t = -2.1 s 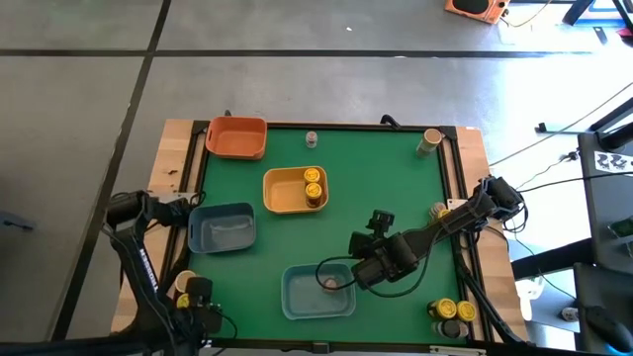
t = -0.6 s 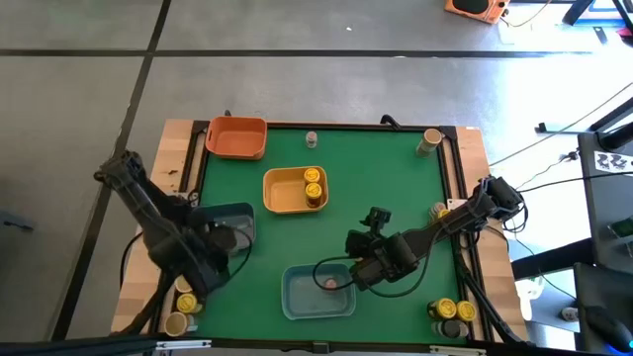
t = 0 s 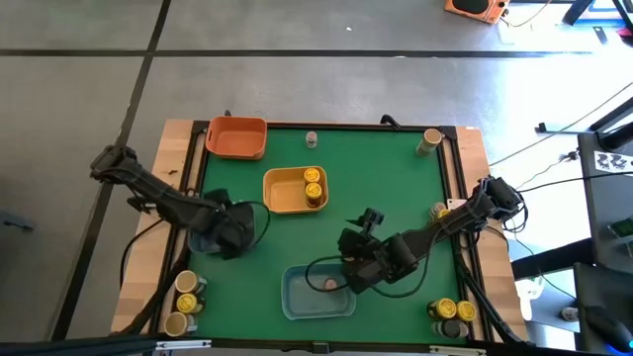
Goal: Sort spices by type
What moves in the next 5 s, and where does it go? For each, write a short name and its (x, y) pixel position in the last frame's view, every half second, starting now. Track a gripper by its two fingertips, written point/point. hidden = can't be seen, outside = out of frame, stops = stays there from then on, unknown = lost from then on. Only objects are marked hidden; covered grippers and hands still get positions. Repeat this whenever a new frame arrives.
robot's left gripper: (234, 216)/(239, 229) (240, 215)/(243, 228) (240, 213)/(244, 231) (237, 210)/(242, 228) (234, 227)/(237, 246) (224, 255)/(226, 274) (224, 253)/(227, 274) (221, 254)/(226, 279) (201, 267)/(207, 292) (185, 264)/(202, 283) (181, 269)/(199, 289)
robot's right gripper: (339, 240)/(348, 222) (321, 243)/(331, 225) (313, 250)/(321, 231) stops

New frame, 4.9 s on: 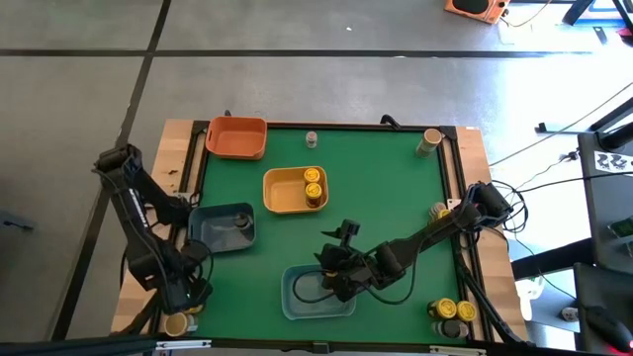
tan-lidded spice jar: hidden hidden hidden hidden hidden (236, 232) hidden hidden hidden (252, 130) (253, 130)
robot's left gripper: (181, 267)/(199, 287) (181, 271)/(198, 291) (185, 276)/(197, 291) (188, 273)/(198, 289) (199, 265)/(209, 281) (231, 212)/(239, 229) (241, 158)/(253, 173) (238, 125)/(252, 136) (243, 121)/(255, 131) stops
robot's right gripper: (315, 253)/(322, 233) (315, 253)/(322, 233) (315, 253)/(322, 233) (315, 253)/(322, 233) (316, 253)/(322, 233) (315, 250)/(321, 230) (330, 236)/(337, 217) (355, 226)/(364, 208) (354, 221)/(362, 203) stops

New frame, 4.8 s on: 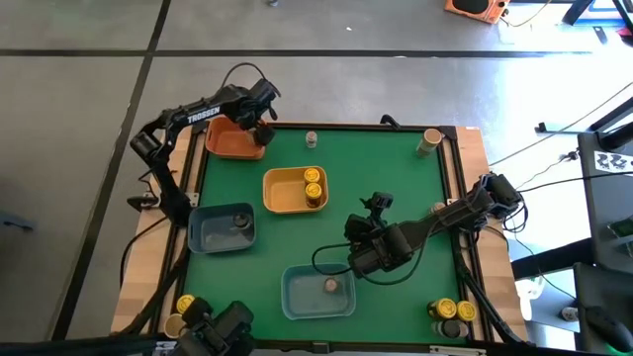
robot's left gripper: (245, 122)/(259, 133) (243, 117)/(257, 129) (255, 128)/(267, 143) (266, 177)/(274, 196) (261, 216)/(267, 236) (267, 252)/(267, 276) (243, 264)/(247, 287) (210, 279)/(222, 297) (183, 294)/(200, 308) (183, 301)/(199, 315) (181, 298)/(194, 310)
robot's right gripper: (354, 217)/(361, 200) (354, 217)/(361, 200) (357, 215)/(364, 197) (368, 213)/(375, 195) (366, 221)/(374, 203) (359, 225)/(366, 207) stops

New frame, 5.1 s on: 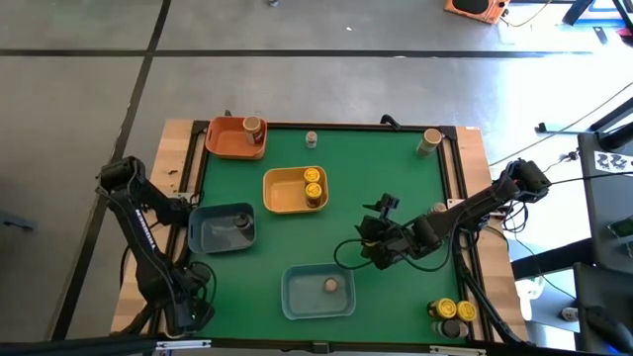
yellow-lidded spice jar: hidden hidden hidden (287, 195) hidden hidden hidden (277, 184) stops
robot's left gripper: (182, 299)/(193, 309) (197, 288)/(207, 300) (238, 247)/(245, 261) (269, 196)/(276, 209) (277, 174)/(283, 187) (273, 178)/(278, 192) (273, 171)/(279, 189) (276, 165)/(283, 184) (272, 180)/(281, 196) (286, 187)/(293, 204) (288, 165)/(297, 182)
robot's right gripper: (356, 225)/(363, 206) (354, 226)/(361, 208) (354, 227)/(361, 208) (356, 226)/(360, 207) (356, 214)/(359, 196) (354, 210)/(355, 192) (354, 205)/(355, 187) (353, 201)/(354, 183) (346, 186)/(349, 168) (338, 160)/(344, 144) (332, 142)/(339, 127)

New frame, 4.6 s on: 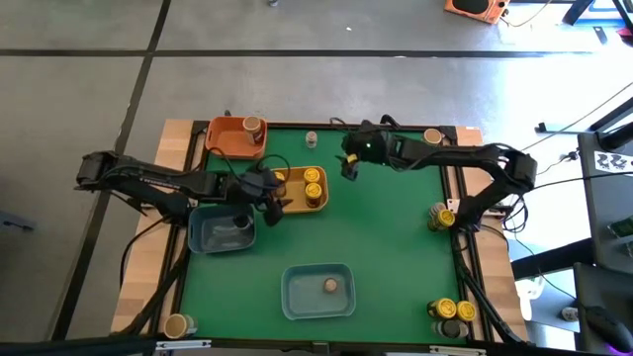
robot's left gripper: (286, 183)/(293, 200) (287, 158)/(297, 174) (284, 123)/(298, 135) (297, 115)/(311, 125) (306, 128)/(319, 137) (307, 131)/(320, 139) (305, 129)/(318, 138) (307, 131)/(316, 138) (311, 134)/(317, 139) (307, 123)/(314, 131) (272, 148)/(279, 156)
robot's right gripper: (336, 155)/(343, 139) (331, 142)/(339, 127) (330, 142)/(338, 127) (331, 143)/(339, 128) stops

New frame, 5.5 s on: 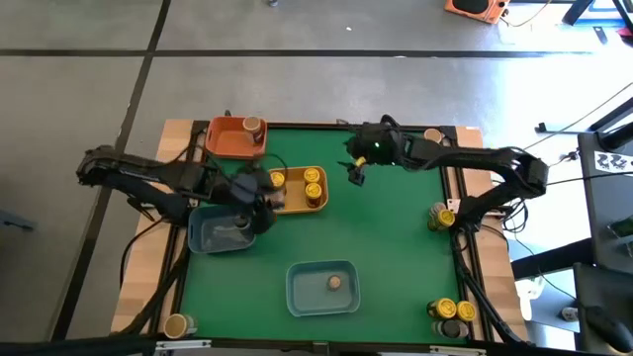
small pink shaker: (274, 202) (300, 245) (313, 280) (320, 290) (321, 288) stops
robot's left gripper: (280, 194)/(284, 205) (303, 237)/(304, 249) (321, 282)/(321, 295) (325, 285)/(326, 298) (322, 278)/(325, 291) (321, 277)/(324, 297) (319, 271)/(318, 294) (316, 260)/(315, 281) stops
robot's right gripper: (338, 163)/(343, 146) (350, 229)/(347, 209) (366, 270)/(362, 249) (378, 295)/(376, 273) (378, 299)/(376, 278) (381, 291)/(379, 270) (419, 242)/(421, 223) (439, 232)/(441, 213) (444, 228)/(448, 209) (446, 221)/(449, 205) (446, 222)/(449, 206)

